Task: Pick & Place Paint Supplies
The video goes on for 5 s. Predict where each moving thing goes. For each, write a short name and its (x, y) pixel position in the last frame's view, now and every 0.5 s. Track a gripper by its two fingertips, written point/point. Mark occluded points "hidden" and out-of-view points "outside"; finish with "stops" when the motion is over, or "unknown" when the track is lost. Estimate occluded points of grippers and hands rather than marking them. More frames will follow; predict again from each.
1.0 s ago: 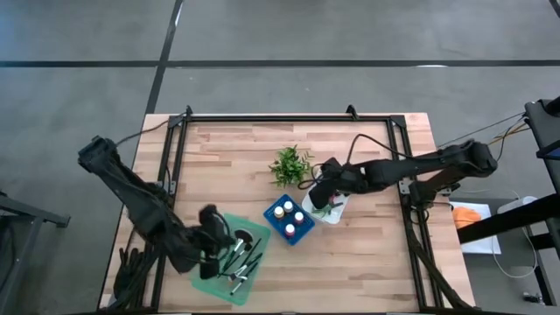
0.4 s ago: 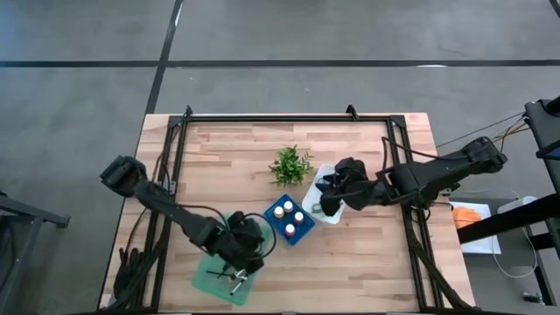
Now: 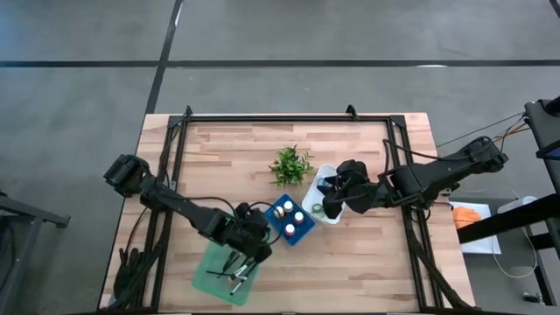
robot's left gripper: (270, 230)/(270, 230) (267, 233)/(267, 233) (272, 235)/(272, 235) (275, 228)/(275, 228) (276, 231)/(276, 231) (265, 231)/(265, 231) (247, 198)/(247, 198) (232, 185)/(232, 186) (228, 192)/(228, 192) stops
robot's right gripper: (318, 186)/(324, 179) (318, 188)/(324, 181) (318, 190)/(324, 183) (318, 191)/(324, 184) (320, 193)/(326, 186) (326, 204)/(332, 197) (348, 223)/(347, 211) (357, 214)/(354, 204) (361, 197)/(360, 188) (368, 185)/(367, 177) (339, 202)/(338, 194)

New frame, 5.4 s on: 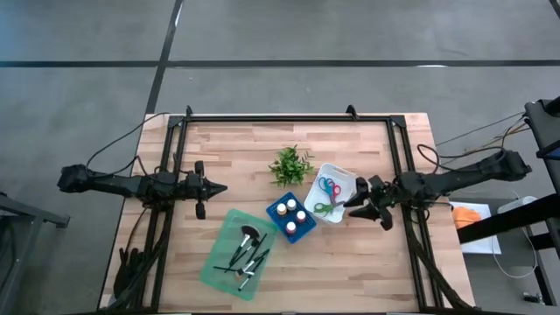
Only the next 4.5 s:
robot's right gripper: (347, 214)/(342, 206) (355, 211)/(351, 203) (358, 206)/(355, 196) stops

